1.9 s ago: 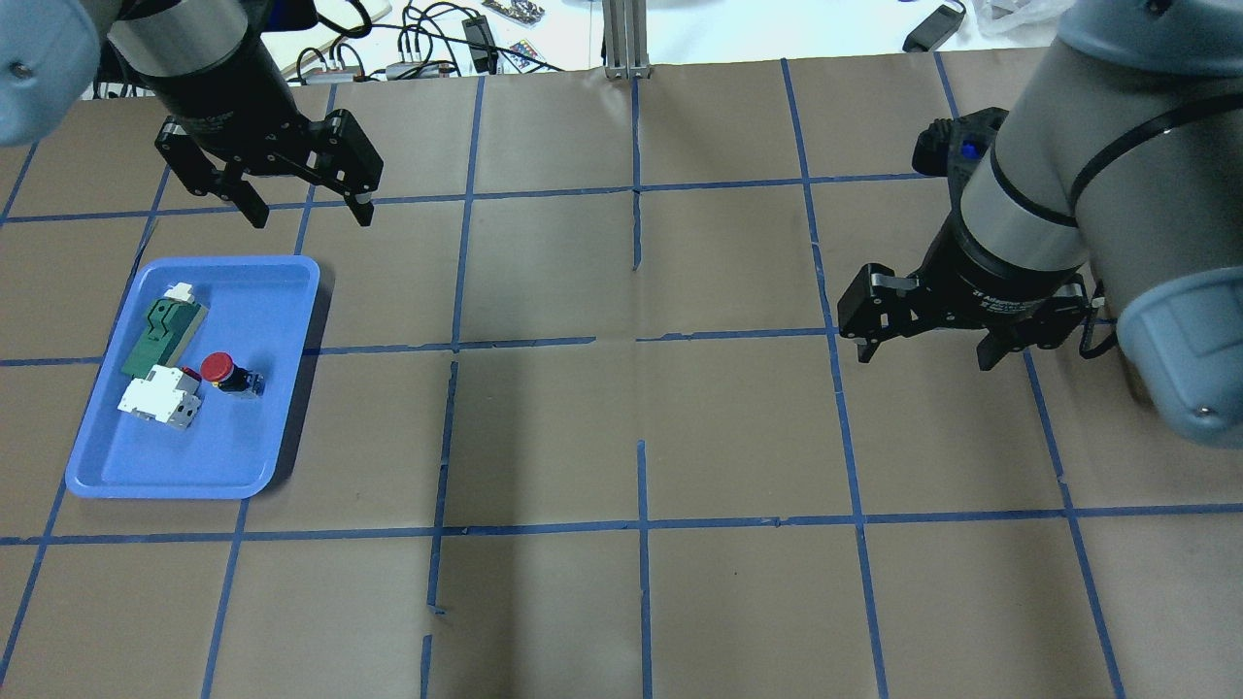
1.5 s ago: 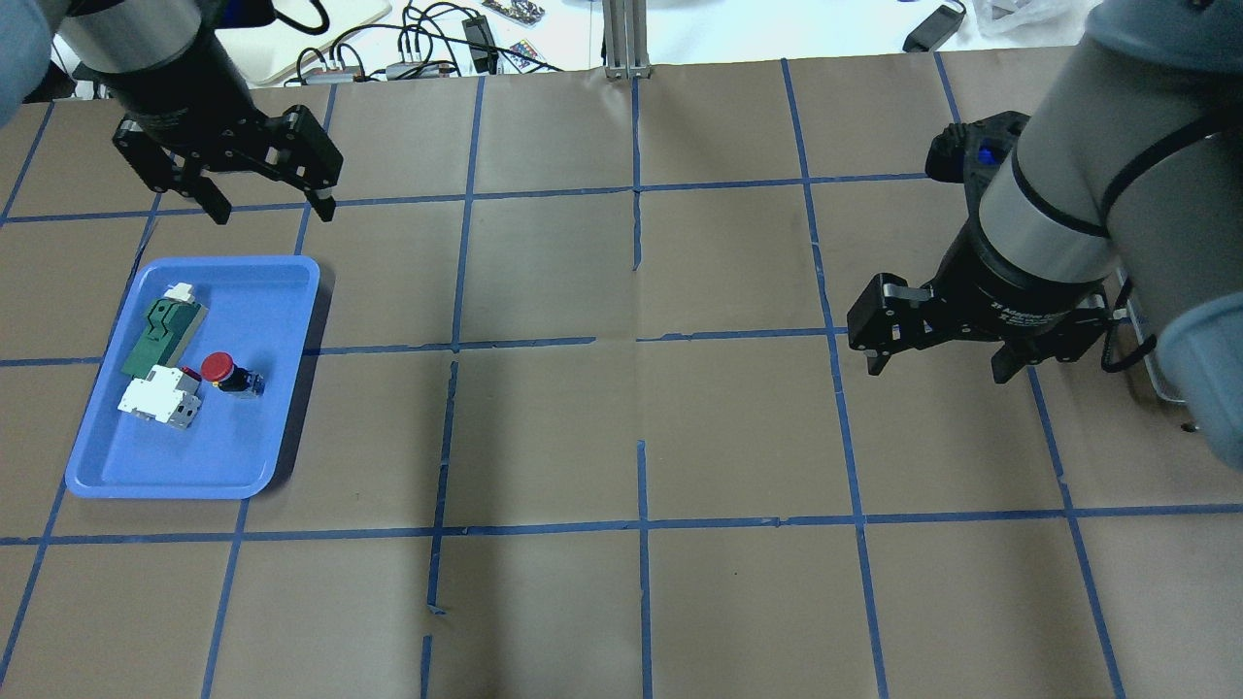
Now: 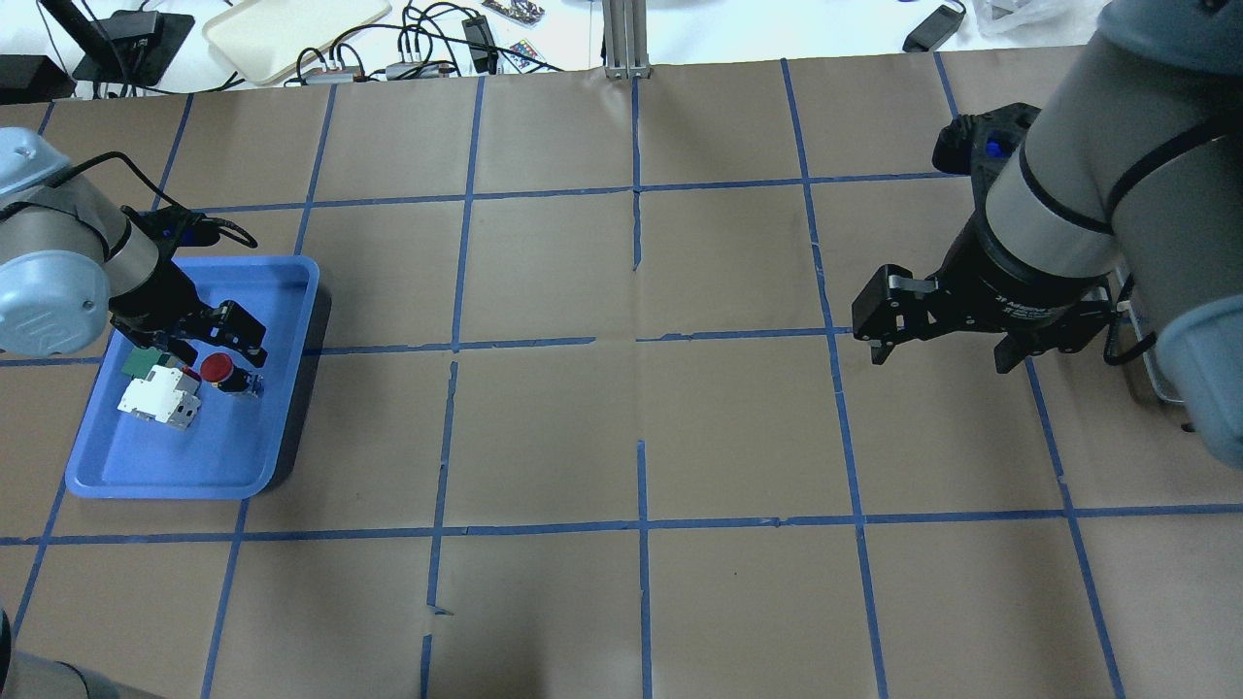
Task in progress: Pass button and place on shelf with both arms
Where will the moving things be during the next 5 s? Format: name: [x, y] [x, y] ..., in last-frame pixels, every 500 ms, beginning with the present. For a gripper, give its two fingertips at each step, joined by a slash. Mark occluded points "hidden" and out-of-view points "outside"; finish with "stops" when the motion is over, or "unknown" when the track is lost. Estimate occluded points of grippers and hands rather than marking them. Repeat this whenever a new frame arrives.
red push button: [227, 373] [227, 373] [227, 367] [261, 341] [372, 279] [524, 223] [612, 199] [662, 194] [688, 200] [706, 202] [709, 194]
robot's left gripper: [195, 360]/[260, 360] [196, 369]/[259, 368] [214, 369]/[247, 368] [229, 341]/[256, 340] [354, 274]/[375, 261] [535, 209]/[550, 182] [619, 190]/[626, 157] [649, 201]/[655, 169] [671, 201]/[679, 169] [692, 207]/[703, 175] [694, 203]/[704, 171]
robot's right gripper: [881, 353]/[995, 362] [883, 354]/[996, 361] [878, 339]/[988, 347] [885, 314]/[993, 320] [862, 228]/[957, 237] [835, 170]/[915, 216] [821, 121]/[875, 205] [797, 72]/[819, 176] [768, 127]/[780, 228] [753, 128]/[761, 228] [745, 147]/[752, 243]

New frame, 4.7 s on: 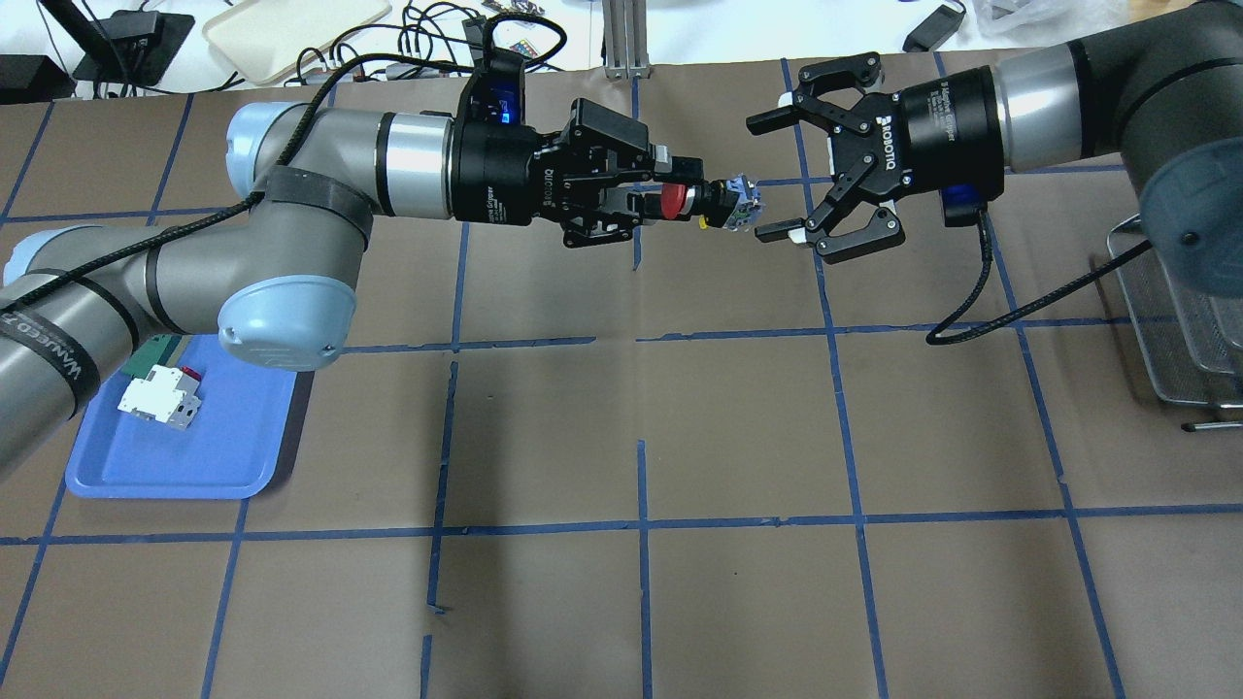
red push button: [709, 202] [709, 190] [710, 187] [714, 192] [722, 193] [732, 191] [741, 189] [857, 178] [1007, 209] [1166, 275] [1233, 285]
robot's left gripper: [694, 207]/[704, 174] [693, 197]/[704, 164] [695, 192]/[707, 158] [699, 198]/[711, 165] [703, 204]/[715, 170] [699, 208]/[715, 163] [655, 214]/[695, 137] [579, 170]/[641, 93] [445, 187]/[528, 149] [378, 194]/[467, 174] [335, 187]/[427, 178]
robot's right gripper: [749, 133]/[757, 232] [742, 152]/[748, 247] [717, 165]/[725, 260] [714, 167]/[721, 259] [703, 195]/[706, 236] [703, 196]/[705, 231] [719, 191]/[722, 226] [829, 180]/[835, 216] [975, 187]/[989, 220] [1154, 267]/[1182, 288] outside

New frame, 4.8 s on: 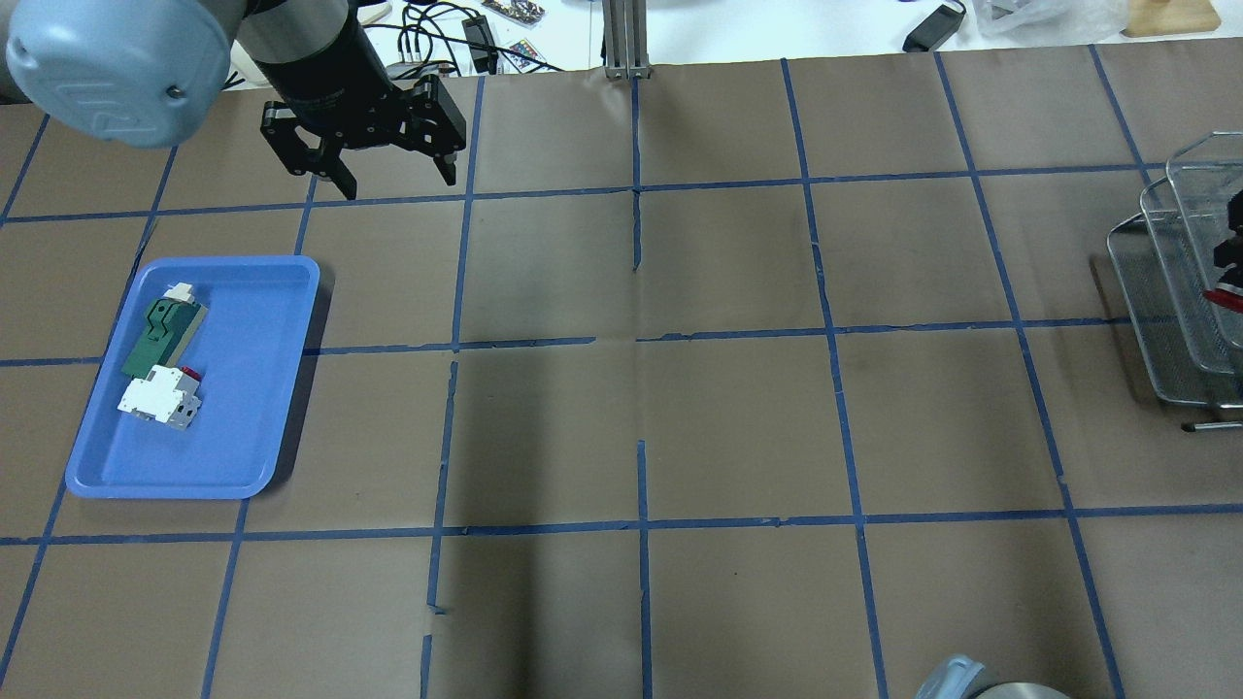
robot's left gripper: [359, 193]/[448, 178] [314, 182]/[406, 175] [305, 181]/[397, 175] stops
robot's right gripper: [1220, 258]/outside outside outside outside outside [1223, 184]/outside [1066, 193]/[1177, 203] [971, 227]/[1080, 231] [888, 248]/[995, 254] [862, 272]/[969, 277] [860, 270]/[968, 275]

